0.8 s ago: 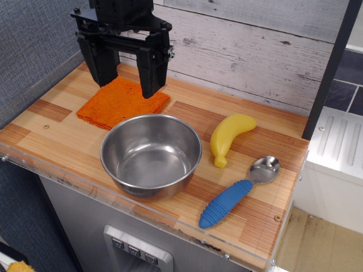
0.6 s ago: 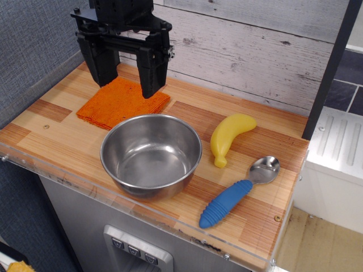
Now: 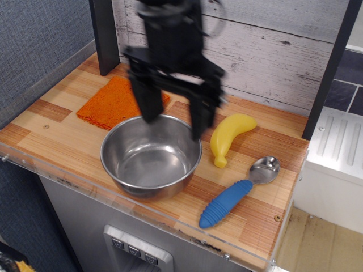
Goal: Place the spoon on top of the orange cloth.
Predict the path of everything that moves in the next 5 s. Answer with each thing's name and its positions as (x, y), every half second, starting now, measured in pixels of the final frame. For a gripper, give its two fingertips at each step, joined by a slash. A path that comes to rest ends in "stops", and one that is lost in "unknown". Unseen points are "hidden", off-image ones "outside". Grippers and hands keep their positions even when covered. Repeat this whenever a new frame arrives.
spoon with blue handle: (240, 192) (240, 192) (240, 192) (240, 192) (239, 195) (238, 197) (262, 159) (191, 90) (121, 78) (94, 82) (95, 86)
steel bowl: (151, 156) (151, 156) (151, 156) (151, 156) (150, 152) (150, 148) (138, 147) stops
black robot gripper: (151, 120)/(198, 138) (207, 172)/(258, 198) (204, 199)/(254, 226) (204, 204)/(248, 229) (208, 207)/(242, 226) (212, 209)/(237, 223) (232, 173)/(257, 188) (160, 106)/(185, 115) (95, 91)/(116, 99) (72, 94)/(91, 100) (76, 100)/(95, 103)

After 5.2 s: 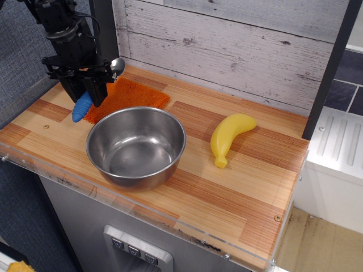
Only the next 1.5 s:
spoon with blue handle: (99, 90) (109, 104) stops
black robot gripper: (79, 103)/(98, 106) (79, 89)/(114, 92) (79, 70)/(121, 75) (103, 72)/(144, 82)

